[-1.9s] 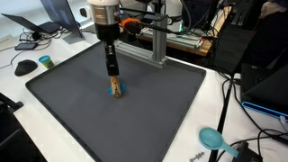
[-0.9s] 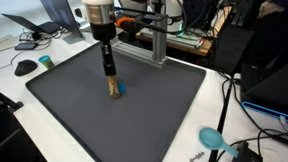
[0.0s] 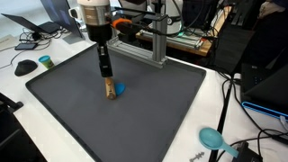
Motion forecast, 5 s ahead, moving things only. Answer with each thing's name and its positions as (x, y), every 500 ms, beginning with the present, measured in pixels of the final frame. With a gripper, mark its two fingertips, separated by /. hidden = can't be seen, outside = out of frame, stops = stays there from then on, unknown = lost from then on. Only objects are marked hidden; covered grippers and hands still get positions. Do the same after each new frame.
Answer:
wooden roller: (110, 87) (105, 89) (104, 89) (109, 81) (114, 77) (116, 80) (117, 82) stops
gripper: (106, 65)/(107, 71) (102, 68)/(103, 74) (100, 67)/(101, 73) (97, 59)/(96, 65) (110, 51)/(107, 57) (111, 57)/(107, 62) (113, 60)/(109, 65) (114, 62)/(108, 68) (112, 63)/(107, 69) stops

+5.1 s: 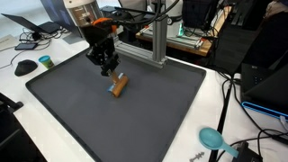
wooden roller: (118, 83) (118, 83) (117, 83) (117, 83) (114, 83) (112, 82) (110, 82) (106, 80) (102, 78) (101, 68) (113, 59)
gripper: (113, 64)/(107, 70) (113, 64)/(108, 70) (113, 64)/(108, 70) (111, 63)/(106, 69) (108, 63)/(103, 69) (106, 62)/(101, 68) (105, 62)/(99, 68) (101, 61)/(96, 67) (97, 58)/(92, 64) (95, 45)/(94, 50) (108, 36)/(111, 40)

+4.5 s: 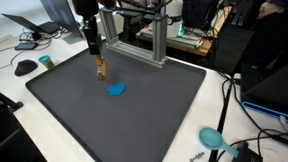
wooden roller: (101, 67) (114, 58) (126, 48) (131, 40) (138, 39) (139, 35) (141, 34) stops
gripper: (96, 45)/(95, 49) (109, 36)/(113, 40) (121, 26)/(127, 29) (125, 17)/(133, 19) (133, 18)/(140, 20) (133, 12)/(141, 14) (136, 11)/(144, 13) (137, 12)/(144, 14) (137, 12)/(144, 14) (138, 12)/(145, 13) (139, 11)/(146, 12)

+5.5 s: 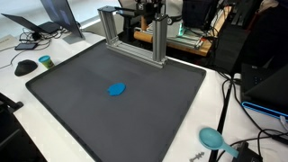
gripper: (139, 11)/(153, 13) (140, 11)/(154, 13) (138, 10)/(153, 15) (138, 10)/(153, 15) (139, 10)/(153, 15) (138, 9)/(153, 14) (137, 7)/(152, 12) (137, 2)/(152, 7) outside/(152, 4) outside outside

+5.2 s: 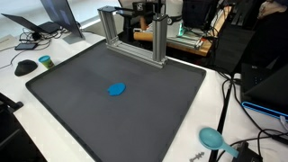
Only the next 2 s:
gripper: outside outside outside (104, 3)/(124, 10) (104, 1)/(123, 8)

